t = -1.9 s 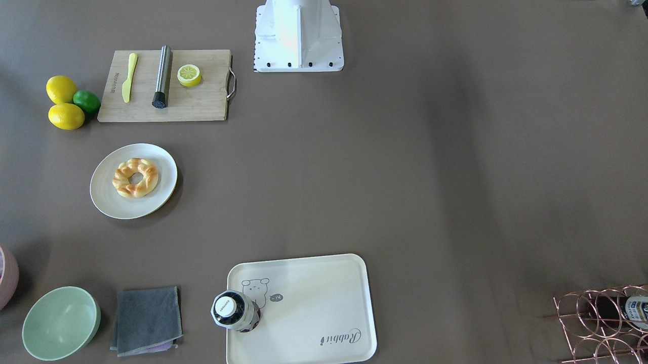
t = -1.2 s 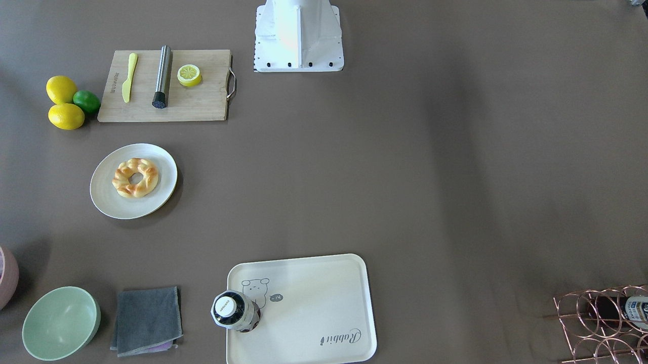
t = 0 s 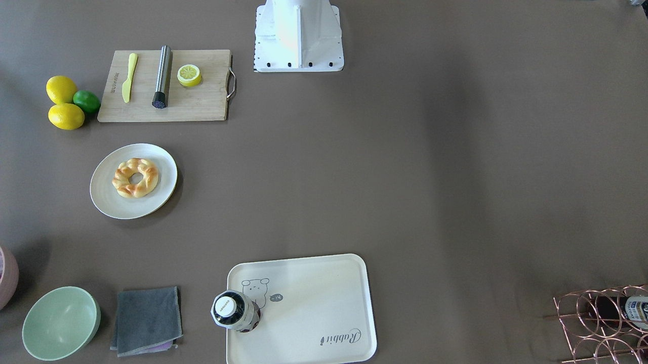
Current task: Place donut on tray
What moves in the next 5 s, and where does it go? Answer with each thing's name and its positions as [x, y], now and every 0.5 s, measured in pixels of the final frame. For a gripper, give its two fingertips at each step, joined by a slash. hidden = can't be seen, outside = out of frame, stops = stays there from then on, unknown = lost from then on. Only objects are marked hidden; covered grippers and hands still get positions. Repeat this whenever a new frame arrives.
robot's right gripper: outside outside outside outside outside outside outside [15, 172]/outside [78, 191]/[45, 199] [113, 189]/[82, 197] [113, 189]/[91, 194]

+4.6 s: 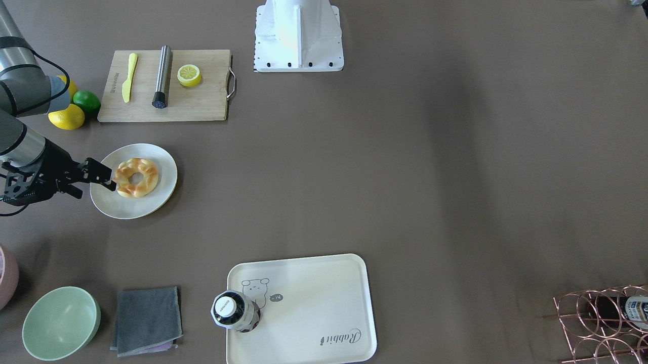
white round plate: [134, 181] [138, 178] [142, 176] [156, 174] [192, 174] [262, 150] [328, 123] [355, 114] [359, 121] [363, 129] [363, 136]
golden twisted donut: [135, 177] [140, 175] [144, 174] [159, 173] [193, 173] [260, 152] [323, 126] [348, 116] [352, 124] [356, 132] [356, 137]
robot's left gripper: outside outside outside outside outside outside outside/[625, 130] [567, 148]/[542, 140] [490, 155]/[466, 150] [444, 147]/[416, 141] [419, 146]/[393, 140]
robot's right gripper: [114, 189]/[83, 196] [113, 188]/[91, 194] [104, 188]/[103, 188] [106, 180]/[105, 180] [138, 184]/[137, 185] [217, 169]/[216, 169] [289, 128]/[288, 129] [310, 119]/[309, 120] [318, 123]/[317, 124] [320, 132]/[319, 132] [311, 141]/[310, 141]

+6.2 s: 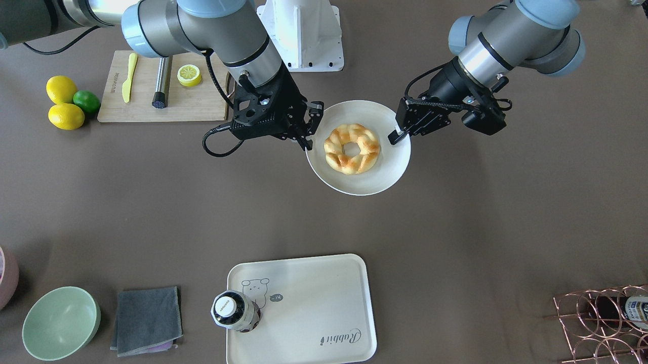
white round plate: [358, 148] [357, 148] [357, 149] [358, 160] [359, 172] [359, 198] [359, 230] [358, 261] [350, 270] [342, 280] [340, 291]
golden twisted donut: [351, 149] [350, 149] [348, 151] [350, 163] [351, 175] [352, 202] [353, 234] [353, 266] [346, 275] [339, 285] [337, 297]
robot's left gripper: [394, 145]/[388, 143] [395, 145]/[391, 144] [395, 145]/[393, 145] [396, 145]/[394, 145] [396, 157]/[394, 157] [401, 193]/[399, 193] [398, 217]/[396, 219] [388, 232]/[386, 234] [373, 237]/[372, 239] [366, 248]/[365, 250] [360, 257]/[359, 258]
robot's right gripper: [310, 147]/[308, 148] [307, 149]/[306, 150] [310, 146]/[305, 147] [323, 134]/[289, 141] [289, 142]/[247, 149] [248, 165]/[207, 168] [176, 189]/[135, 192] [65, 192]/[19, 197] outside outside outside

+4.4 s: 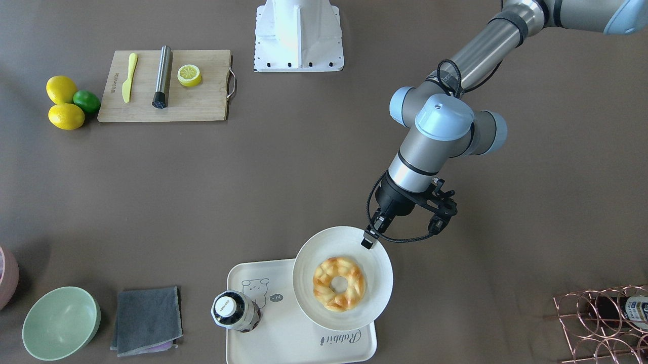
white round plate: [342, 278] [341, 290] [332, 294] [330, 302] [329, 311] stops
golden twisted donut: [339, 283] [338, 296] [329, 300] [327, 309] [325, 319] stops
robot's left gripper: [367, 247]/[365, 248] [362, 255]/[361, 257] [351, 260]/[350, 262] [346, 266]/[345, 268] [353, 268]/[348, 279] [359, 257]/[342, 280] [431, 223]/[409, 241] [550, 178]/[520, 190] outside/[637, 164] outside outside

